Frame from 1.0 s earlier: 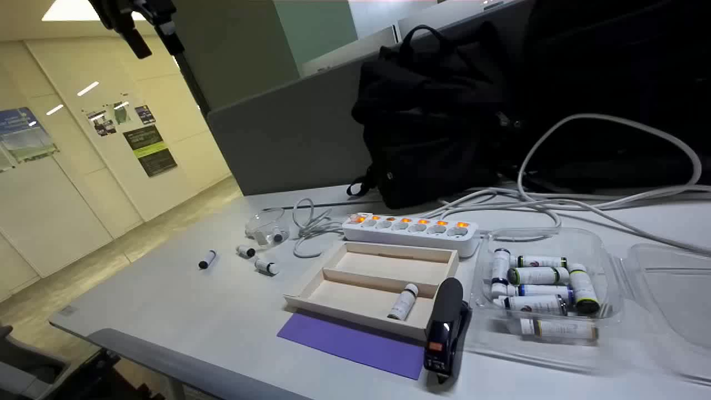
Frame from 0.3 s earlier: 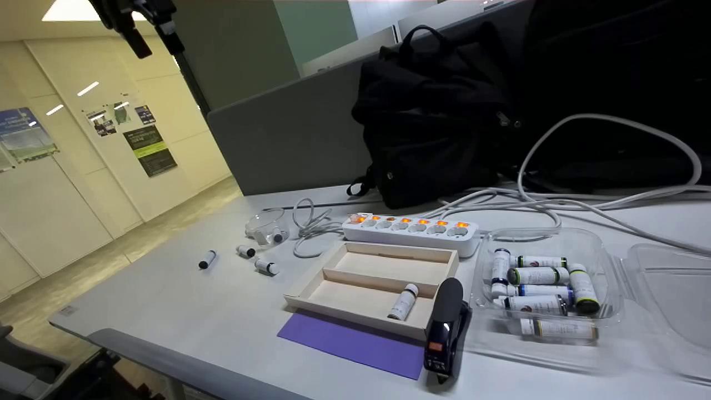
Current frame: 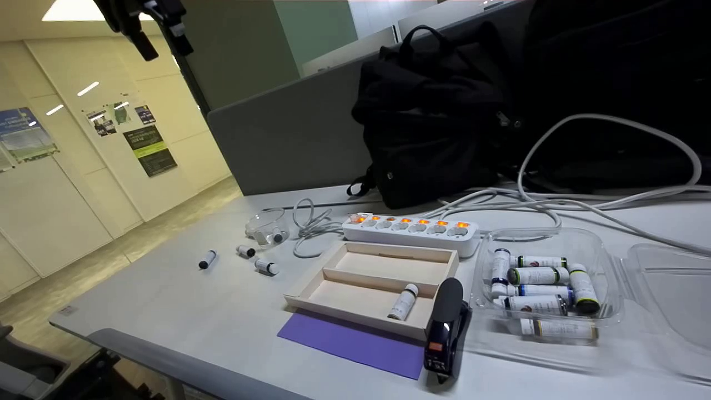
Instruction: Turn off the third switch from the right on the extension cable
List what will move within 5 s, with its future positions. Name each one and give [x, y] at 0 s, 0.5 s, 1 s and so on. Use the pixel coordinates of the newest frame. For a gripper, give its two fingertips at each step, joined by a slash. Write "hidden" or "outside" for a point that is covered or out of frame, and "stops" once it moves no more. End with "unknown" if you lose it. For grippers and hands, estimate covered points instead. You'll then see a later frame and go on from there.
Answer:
black robot gripper: [152, 59]/[187, 53] [253, 97]/[296, 85] [312, 116]/[354, 104] [351, 124]/[386, 116] [390, 132]/[419, 129] [417, 174]/[428, 173] [425, 205]/[431, 205] [424, 215]/[429, 215] [421, 218]/[426, 218] [419, 221]/[423, 221] [415, 217]/[419, 217]

